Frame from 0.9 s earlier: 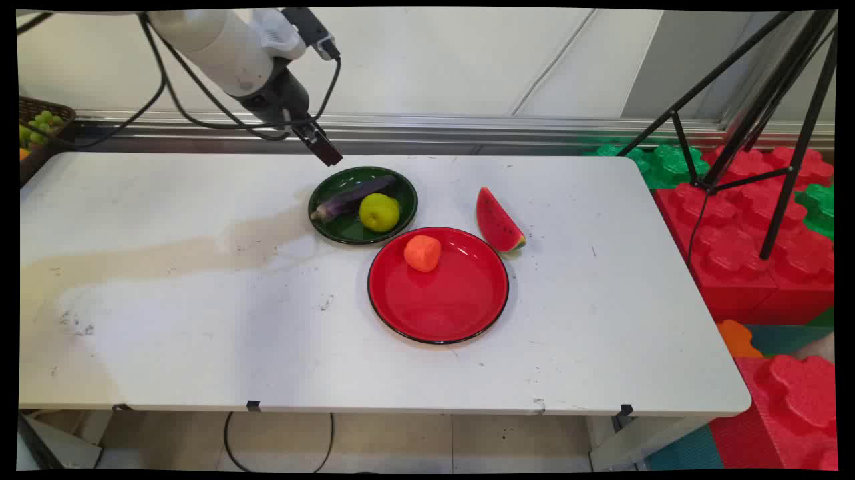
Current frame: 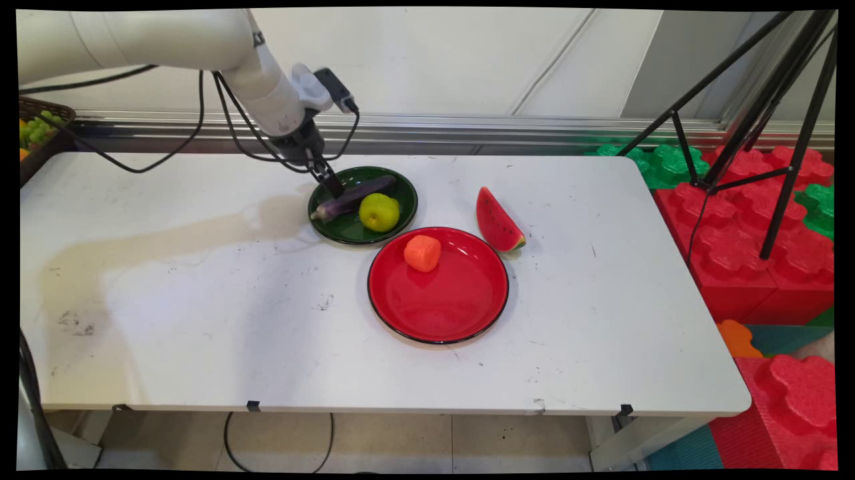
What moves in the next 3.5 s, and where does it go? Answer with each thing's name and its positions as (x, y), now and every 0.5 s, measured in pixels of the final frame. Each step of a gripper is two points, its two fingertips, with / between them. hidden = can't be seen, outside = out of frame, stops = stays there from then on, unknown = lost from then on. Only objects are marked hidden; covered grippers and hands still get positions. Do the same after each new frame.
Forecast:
purple eggplant: (353, 199) (354, 195) (356, 191) (353, 178) (340, 146) (311, 143) (280, 186) (273, 230)
robot gripper: (335, 197)/(341, 188) (340, 197)/(345, 187) (345, 196)/(349, 185) (345, 187)/(348, 175) (329, 160)/(333, 148) (296, 162)/(301, 150) (261, 206)/(268, 193) (253, 252)/(260, 237)

